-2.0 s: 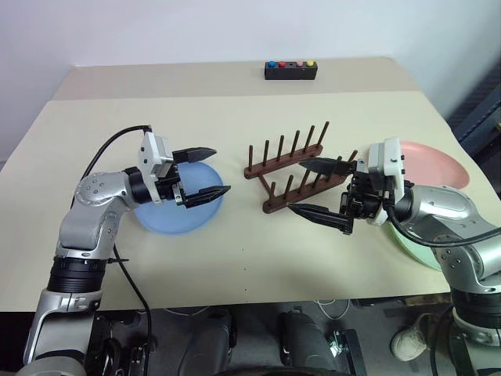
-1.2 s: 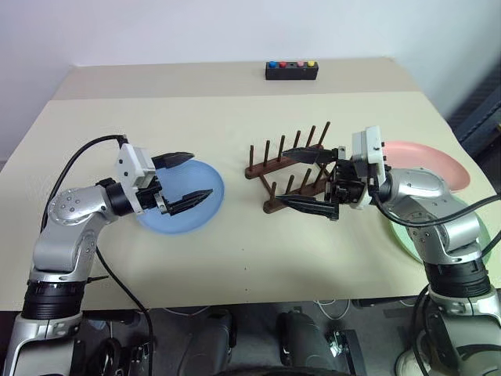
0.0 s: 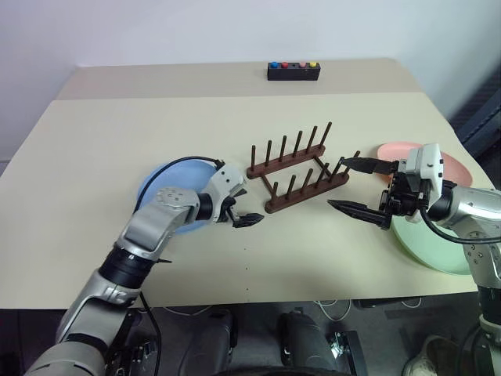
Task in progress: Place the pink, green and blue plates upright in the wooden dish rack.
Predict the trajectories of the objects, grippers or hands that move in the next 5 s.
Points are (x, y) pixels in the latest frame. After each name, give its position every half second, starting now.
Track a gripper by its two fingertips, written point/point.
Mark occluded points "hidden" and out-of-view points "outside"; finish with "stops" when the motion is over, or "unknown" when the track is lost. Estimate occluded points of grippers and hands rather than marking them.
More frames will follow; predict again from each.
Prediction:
wooden dish rack: (297, 170) (298, 168) (302, 164) (305, 175) (308, 177) (308, 177) (305, 158) (296, 139) stops
left gripper: (247, 192)/(265, 217) (269, 193)/(281, 208) (272, 195)/(279, 202) (262, 189)/(266, 198) (245, 154)/(252, 170) (279, 208)/(282, 214) (269, 183)/(272, 187) (256, 162)/(259, 166) (255, 160)/(259, 163) (218, 169)/(229, 195) (198, 166)/(205, 203)
right gripper: (341, 161)/(327, 201) (340, 157)/(325, 196) (343, 157)/(327, 196) (344, 166)/(330, 203) (333, 177)/(323, 207) (336, 215)/(332, 220) (328, 187)/(325, 190) (313, 164)/(309, 168) (302, 165)/(298, 168) (342, 143)/(327, 172) (388, 158)/(370, 184)

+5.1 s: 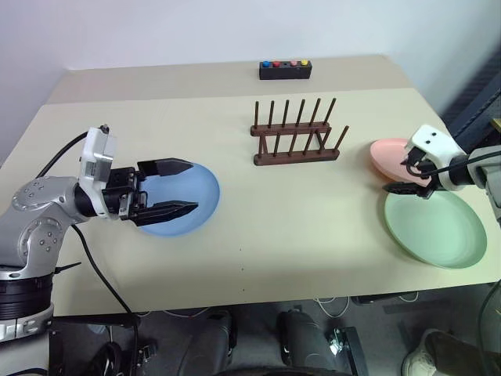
pink plate: (416, 163) (421, 156) (396, 99) (372, 52) (356, 84) (341, 106) stops
green plate: (434, 226) (434, 219) (432, 223) (433, 223) (433, 223) (433, 223) (432, 223) (431, 223) (430, 221) (425, 184) (434, 52)
left gripper: (193, 164)/(199, 204) (199, 168)/(207, 207) (198, 162)/(208, 199) (198, 158)/(209, 194) (196, 162)/(207, 199) (195, 164)/(207, 201) (204, 180)/(211, 219) (213, 196)/(215, 237) (217, 189)/(220, 232) (217, 185)/(221, 228) (215, 179)/(221, 221)
right gripper: (400, 163)/(382, 187) (404, 164)/(398, 170) (401, 94)/(395, 96) (397, 34)/(392, 32) (374, 68)/(369, 67) (355, 79)/(349, 80) (377, 144)/(369, 158) (398, 209)/(390, 235) (408, 236)/(401, 255) (408, 206)/(404, 211) (418, 62)/(413, 64)

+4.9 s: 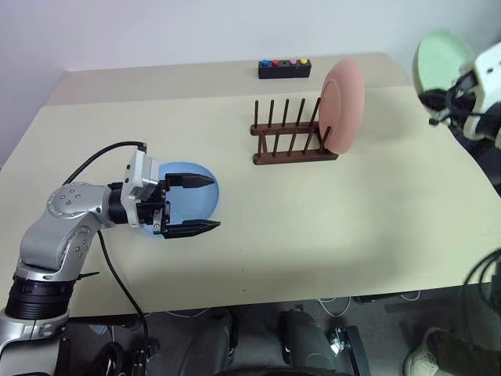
green plate: (447, 75) (394, 53) (344, 55) (315, 61) (308, 81) (304, 84) (302, 84) (301, 87) (301, 96) (301, 103) (301, 103)
left gripper: (216, 181)/(221, 223) (211, 176)/(219, 217) (206, 172)/(217, 212) (203, 169)/(215, 209) (203, 169)/(216, 209) (203, 171)/(217, 211) (202, 170)/(216, 210) (201, 170)/(215, 209) (201, 172)/(215, 211) stops
right gripper: (423, 93)/(418, 96) (390, 56)/(385, 57) (355, 48)/(350, 48) (333, 51)/(327, 52) (321, 74)/(315, 75) (315, 76)/(309, 77) (314, 77)/(308, 78) (314, 79)/(307, 80) (316, 82)/(302, 86) (317, 86)/(297, 99) (323, 90)/(302, 111)

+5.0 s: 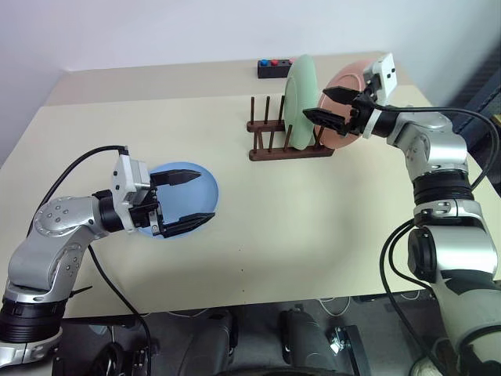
blue plate: (174, 199) (174, 199) (174, 199) (174, 199) (174, 199) (184, 201) (194, 119) (186, 66) (209, 64) (216, 63) (220, 63)
left gripper: (202, 174)/(216, 213) (200, 177)/(214, 215) (132, 145)/(160, 165) (98, 178)/(125, 178) (147, 193)/(152, 192) (150, 200)/(153, 199) (156, 136)/(158, 133) (151, 104)/(155, 101) (170, 102)/(174, 98) (176, 102)/(180, 98) (182, 103)/(186, 99)
right gripper: (323, 90)/(302, 111) (355, 23)/(338, 45) (299, 130)/(302, 180) (285, 136)/(287, 182) (282, 135)/(283, 179) (284, 137)/(283, 180) (263, 96)/(254, 152) (231, 149)/(220, 126) (213, 142)/(208, 121) (215, 135)/(211, 121) (221, 136)/(217, 108)

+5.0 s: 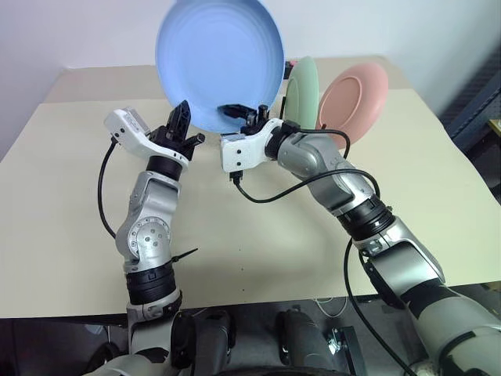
blue plate: (220, 63) (219, 62) (234, 40) (241, 26) (266, 49) (261, 72) (257, 104) stops
left gripper: (182, 103)/(186, 99) (182, 105)/(187, 101) (160, 109)/(183, 100) (156, 123)/(185, 135) (160, 143)/(184, 173) (145, 139)/(170, 172) (145, 138)/(171, 170) (147, 139)/(173, 171) (153, 139)/(178, 170) (155, 136)/(180, 168) (163, 136)/(186, 169)
right gripper: (221, 136)/(217, 108) (223, 130)/(219, 119) (231, 105)/(228, 98) (241, 35)/(236, 32) (268, 36)/(263, 36) (263, 58)/(258, 58) (257, 85)/(250, 86) (265, 78)/(238, 74) (265, 70)/(239, 76) (362, 27)/(342, 32) (378, 74)/(370, 80)

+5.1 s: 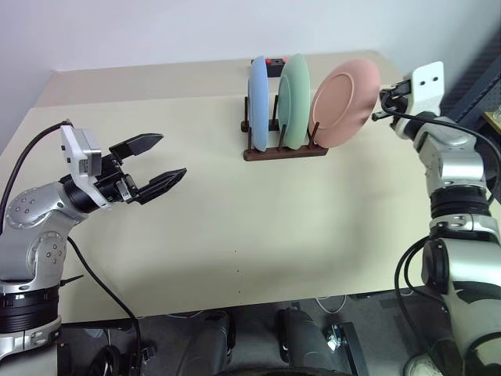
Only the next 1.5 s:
left gripper: (164, 136)/(187, 169) (162, 138)/(185, 172) (158, 142)/(182, 175) (157, 147)/(180, 179)
right gripper: (376, 89)/(371, 95) (345, 108)/(343, 126) (319, 130)/(319, 162) (297, 149)/(299, 191)

